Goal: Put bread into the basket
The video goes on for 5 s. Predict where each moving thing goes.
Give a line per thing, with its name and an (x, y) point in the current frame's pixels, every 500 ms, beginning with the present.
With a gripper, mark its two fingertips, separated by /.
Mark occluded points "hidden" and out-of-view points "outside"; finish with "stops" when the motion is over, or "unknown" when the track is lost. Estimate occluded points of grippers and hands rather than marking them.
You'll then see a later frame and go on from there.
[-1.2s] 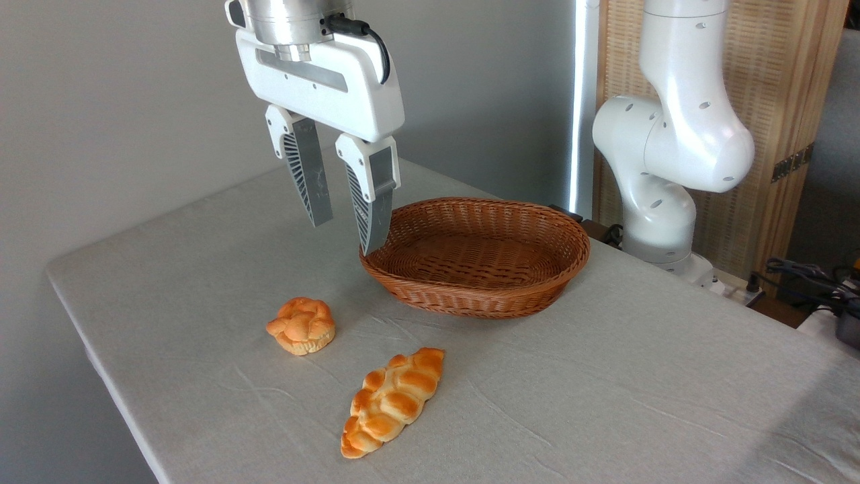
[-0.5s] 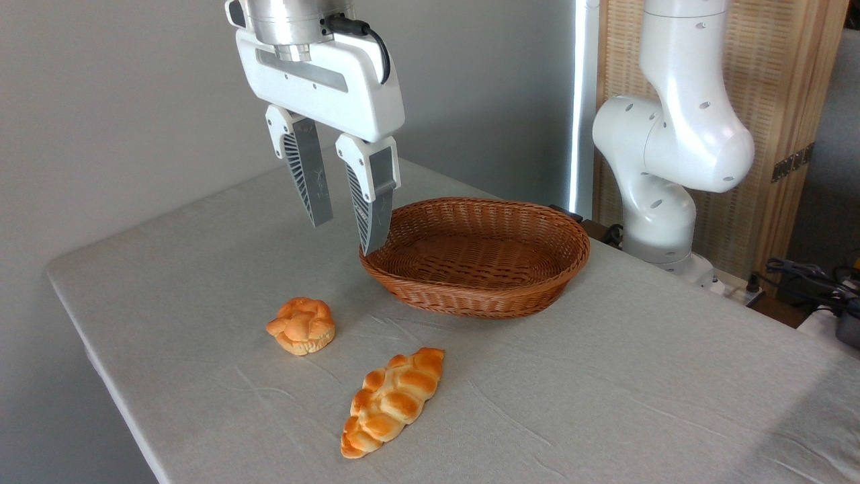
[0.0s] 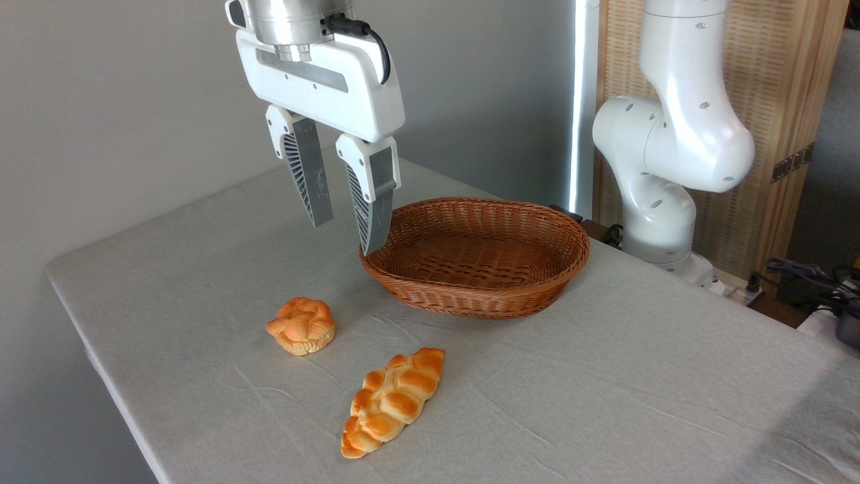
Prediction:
small round bread bun: (302, 325) (302, 325) (302, 325) (302, 325) (301, 323) (299, 319) (298, 318) (298, 314) (300, 309) (357, 246) (394, 231)
white robot gripper with grey fingers: (322, 223)/(372, 251) (319, 230)/(364, 260) (316, 238)/(355, 269) (302, 260)/(333, 294) (294, 290)/(314, 323) (296, 308)/(307, 338) (296, 312)/(303, 333) (297, 315)/(301, 325) (298, 308)/(302, 319) (354, 244)/(363, 253) (371, 213)/(386, 226)

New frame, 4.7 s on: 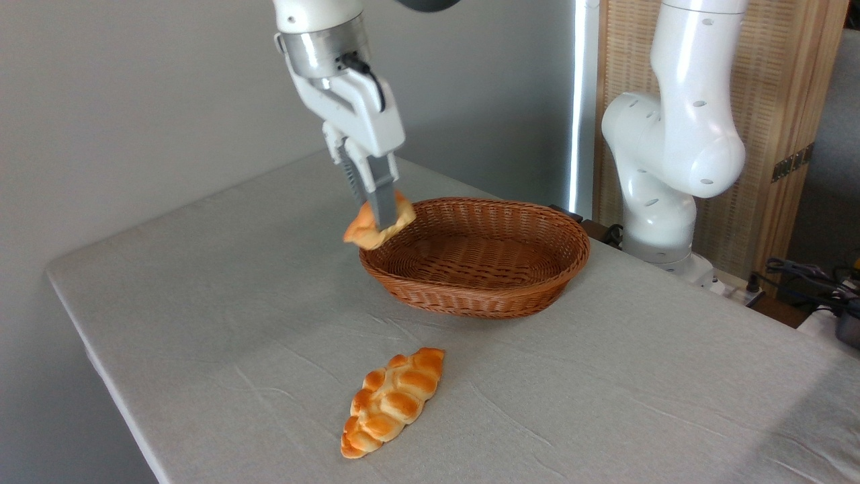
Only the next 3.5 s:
small round bread bun: (380, 221) (404, 238) (427, 255) (446, 269) stops
white robot gripper with grey fingers: (376, 218)/(387, 227) (368, 209)/(385, 226) (359, 201)/(383, 224) (349, 195)/(380, 224) (332, 201)/(369, 229) (322, 207)/(363, 237) stops

